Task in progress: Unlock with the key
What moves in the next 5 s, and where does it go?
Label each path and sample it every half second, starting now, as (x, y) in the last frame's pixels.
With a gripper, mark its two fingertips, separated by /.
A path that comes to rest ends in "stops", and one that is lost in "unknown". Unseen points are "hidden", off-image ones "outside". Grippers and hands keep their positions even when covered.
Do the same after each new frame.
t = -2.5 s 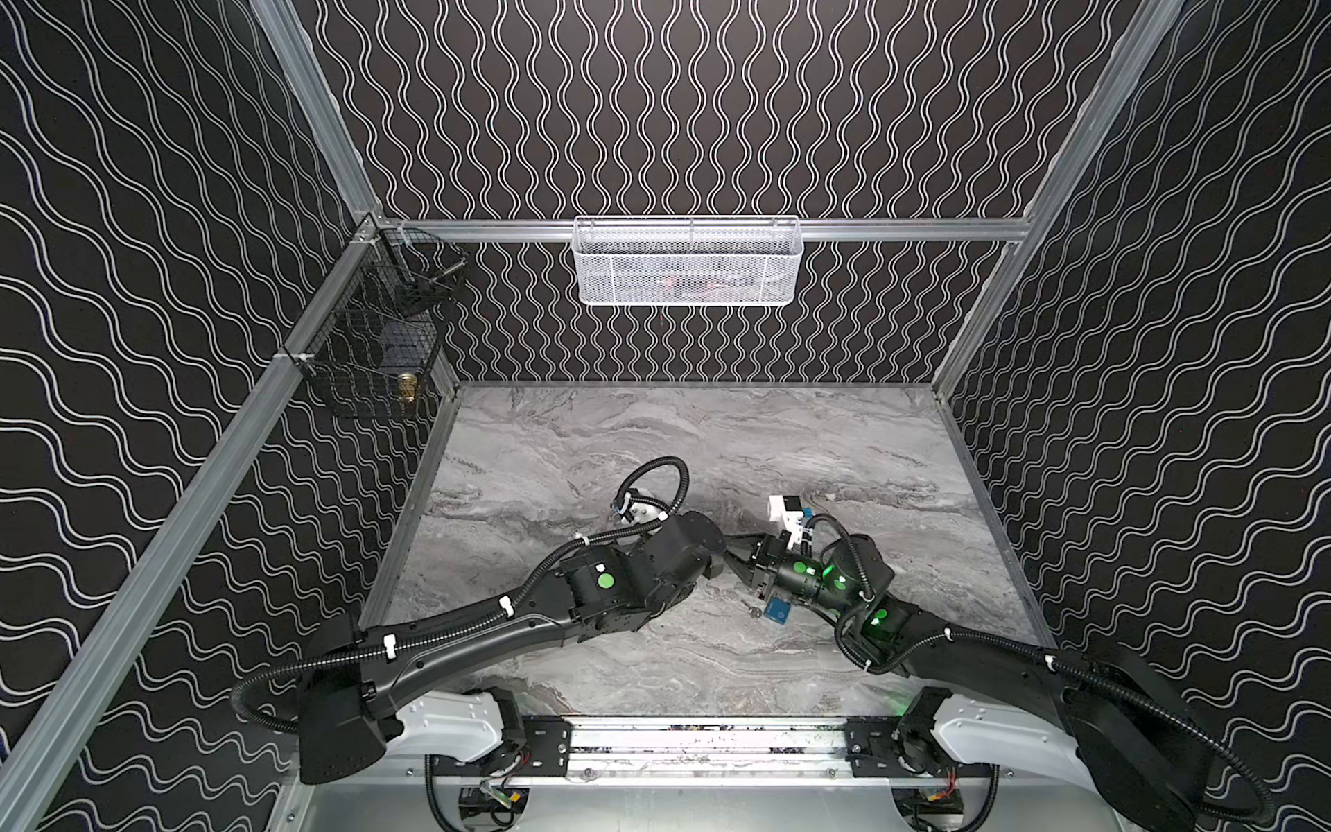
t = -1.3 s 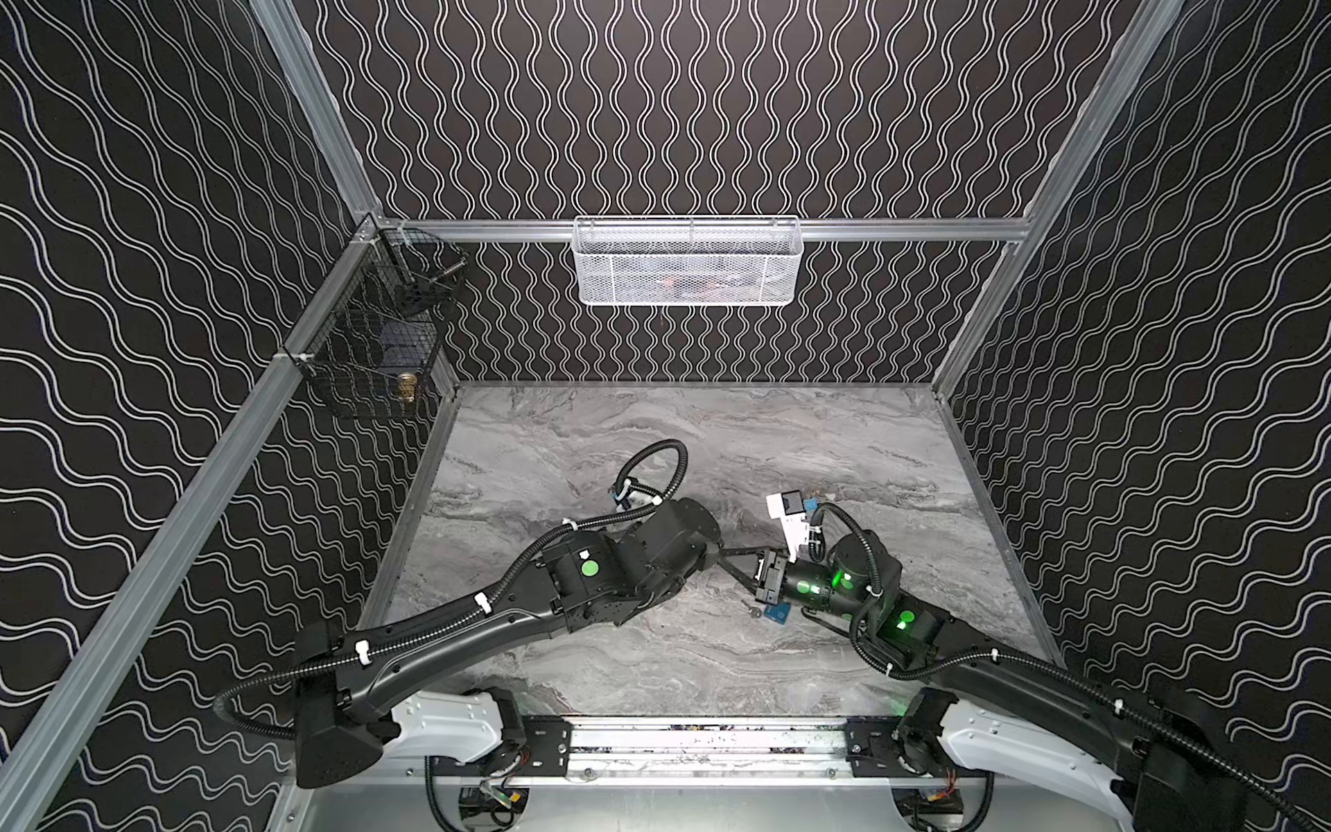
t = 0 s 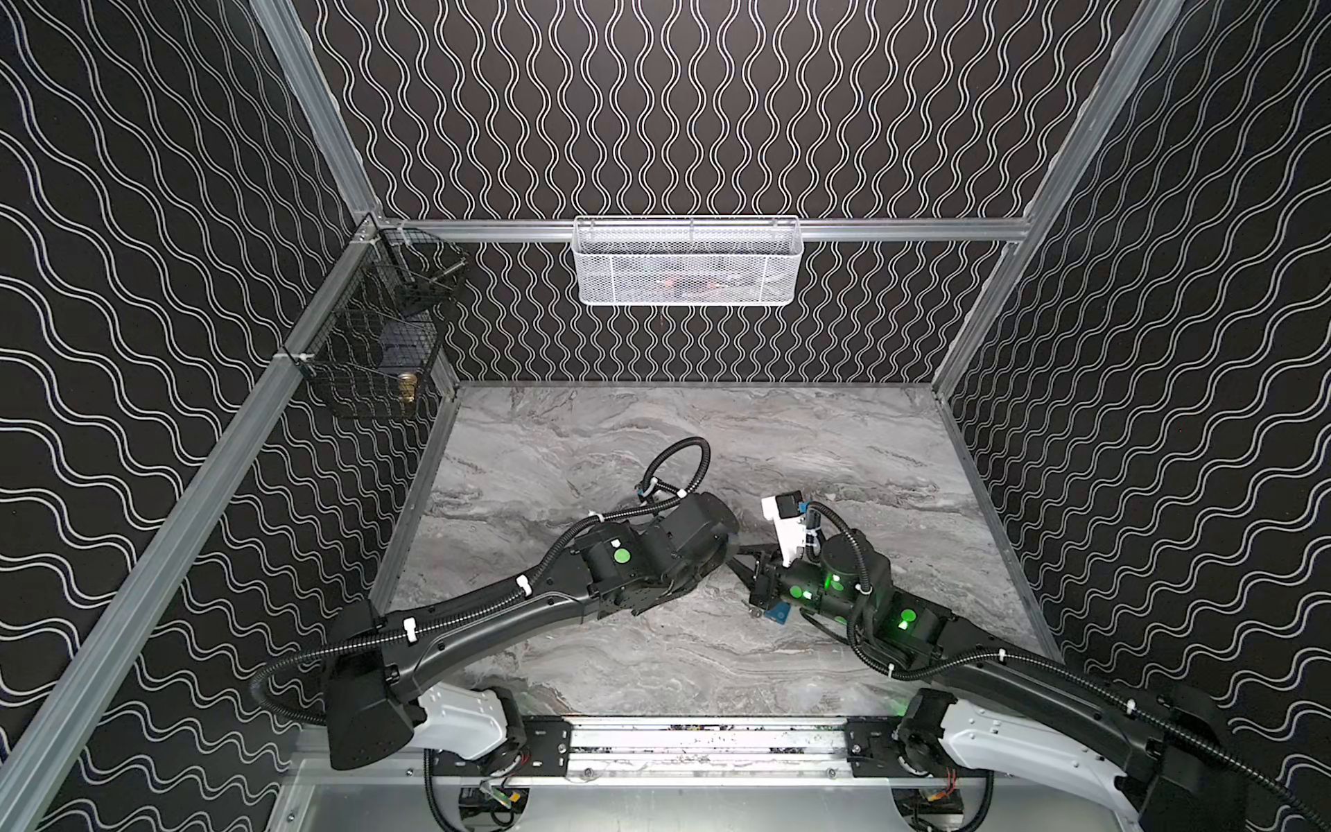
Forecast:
robot's left gripper: (714, 548)/(723, 540) (698, 537)/(708, 529) (689, 535)/(699, 527) (691, 534)/(701, 526) (699, 532)/(708, 524) (705, 536)/(715, 529) (693, 531)/(703, 523) (692, 530)/(702, 522) (694, 529)/(704, 521) (696, 528)/(705, 521) (705, 518)/(713, 510)
robot's right gripper: (720, 551)/(720, 551) (717, 555)/(722, 550) (711, 550)/(713, 550) (705, 549)/(708, 549) (708, 547)/(708, 547) (713, 542)/(713, 542) (720, 544)/(725, 541) (710, 536)/(714, 535) (705, 537)/(707, 537) (704, 538)/(705, 538) (709, 526)/(709, 526)

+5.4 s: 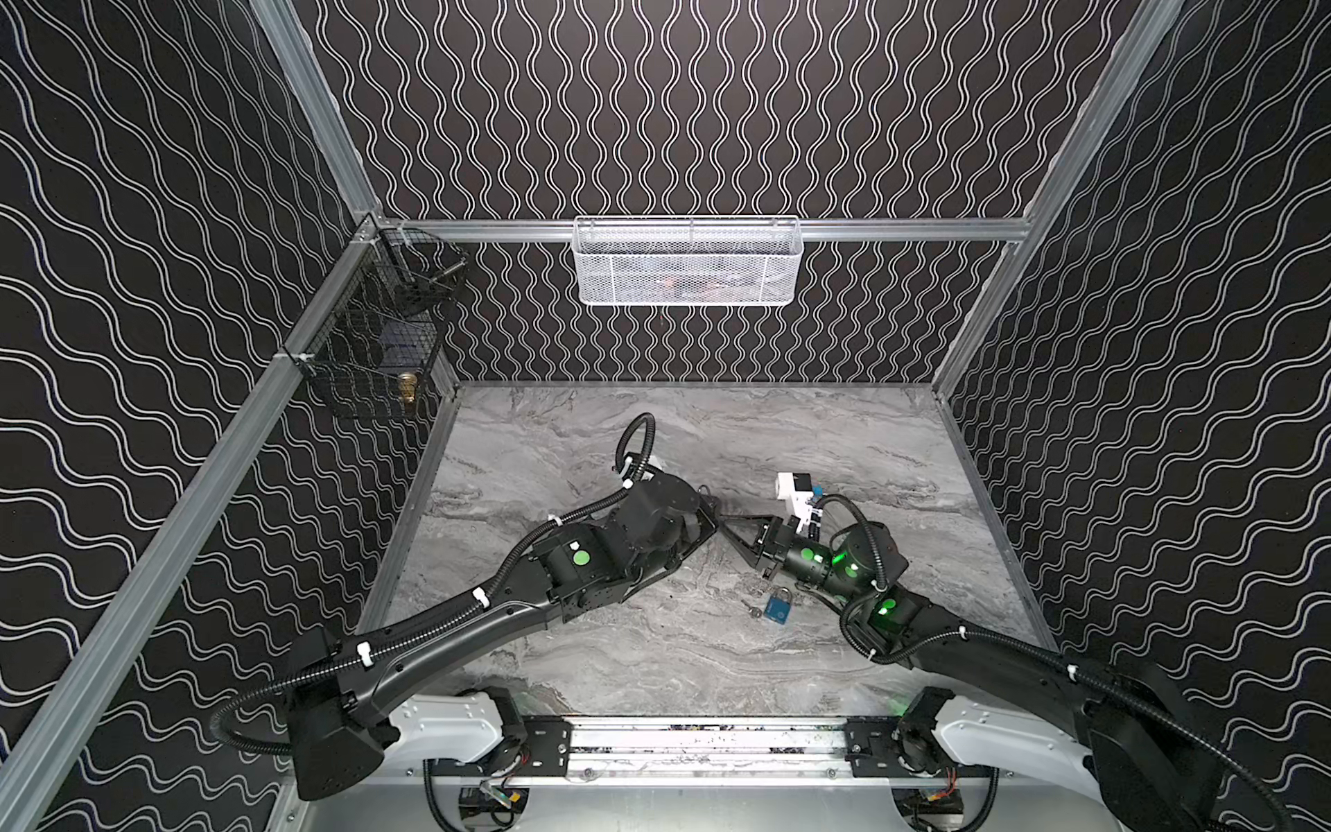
small silver key with ring: (711, 503) (690, 509) (684, 518) (694, 529) (697, 532) hidden hidden hidden hidden hidden (657, 604)
robot's left gripper: (712, 513)/(720, 505) (700, 514)/(710, 508) (671, 532)/(683, 536) (684, 529)/(694, 535) (683, 531)/(694, 537) (674, 543)/(685, 549) (655, 598)/(666, 600) (641, 608)/(680, 612) (628, 613)/(671, 612) (624, 620)/(654, 609) (627, 610)/(646, 602)
robot's right gripper: (715, 522)/(715, 522) (720, 531)/(722, 531) (709, 522)/(726, 519) (692, 515)/(713, 509) (689, 508)/(713, 500) (719, 525)/(745, 518) (753, 569)/(782, 568) (759, 587)/(789, 590) (750, 594)/(776, 597) (741, 588)/(762, 589) (738, 589)/(756, 589)

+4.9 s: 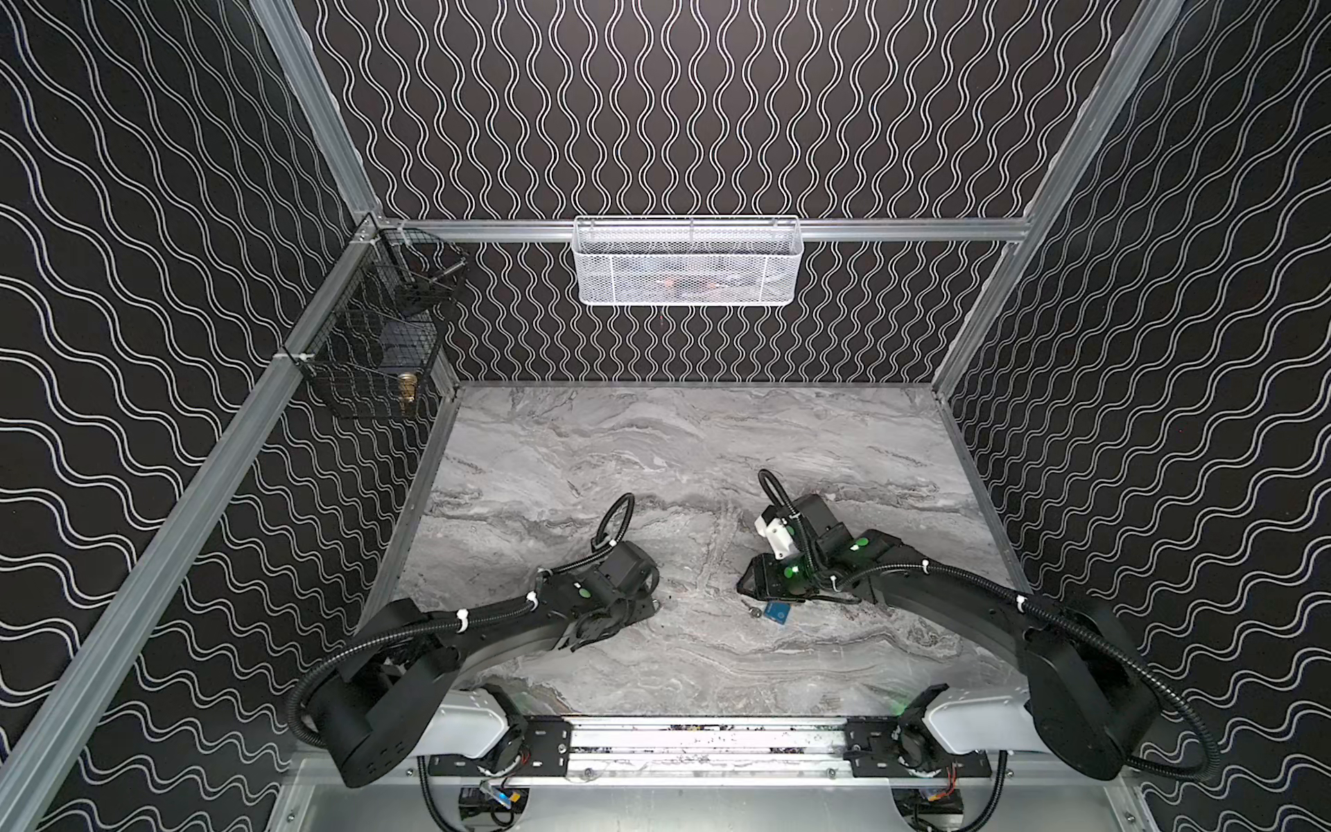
robot's left gripper: (626, 614)/(646, 605) (606, 614)/(636, 602) (614, 595)/(644, 583) (618, 598)/(649, 585) (630, 598)/(659, 585) (654, 590)/(683, 577) (648, 582)/(678, 568) (634, 584)/(665, 570) (633, 586)/(664, 571) (636, 590)/(666, 575) (641, 593)/(671, 578)
robot's right gripper: (738, 589)/(757, 589) (735, 578)/(753, 577) (739, 609)/(758, 603) (741, 617)/(756, 611) (752, 622)/(759, 619) (746, 618)/(760, 614) (741, 616)/(760, 616) (743, 612)/(756, 612) (749, 617)/(758, 617) (756, 627)/(764, 627) (763, 640)/(781, 641)

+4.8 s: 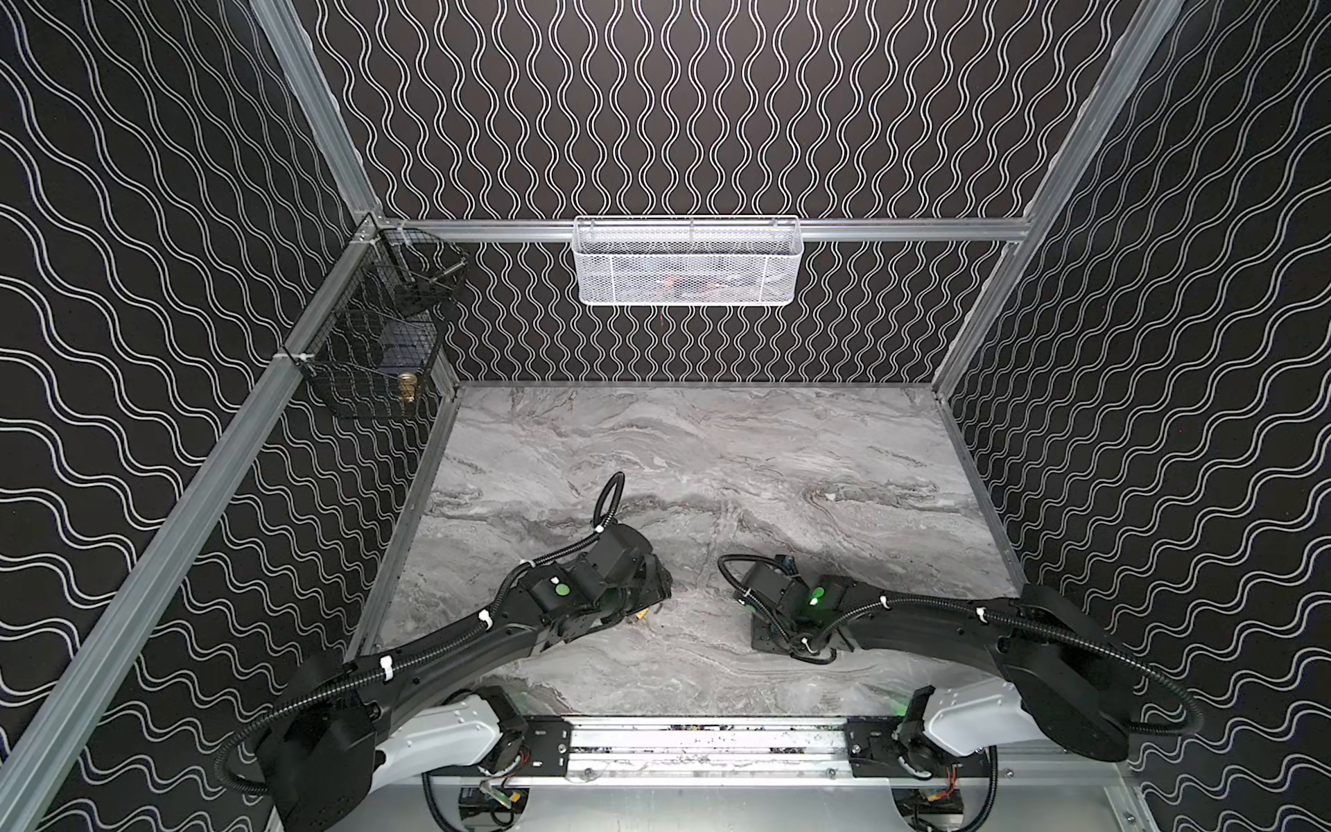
robot's left gripper: (641, 592)/(670, 577) (642, 596)/(671, 580) (647, 598)/(676, 583) (653, 601)/(683, 587) (669, 602)/(698, 588) (692, 607)/(720, 592) (698, 608)/(723, 583) (706, 586)/(723, 549) (726, 569)/(738, 531) (714, 554)/(719, 529) (705, 551)/(707, 542)
robot's right gripper: (761, 634)/(777, 635) (779, 652)/(797, 653) (785, 659)/(803, 660) (790, 653)/(799, 653) (793, 646)/(793, 646) (780, 637)/(780, 637) (757, 611)/(757, 611) (733, 573)/(733, 573) (714, 559)/(714, 559) stops

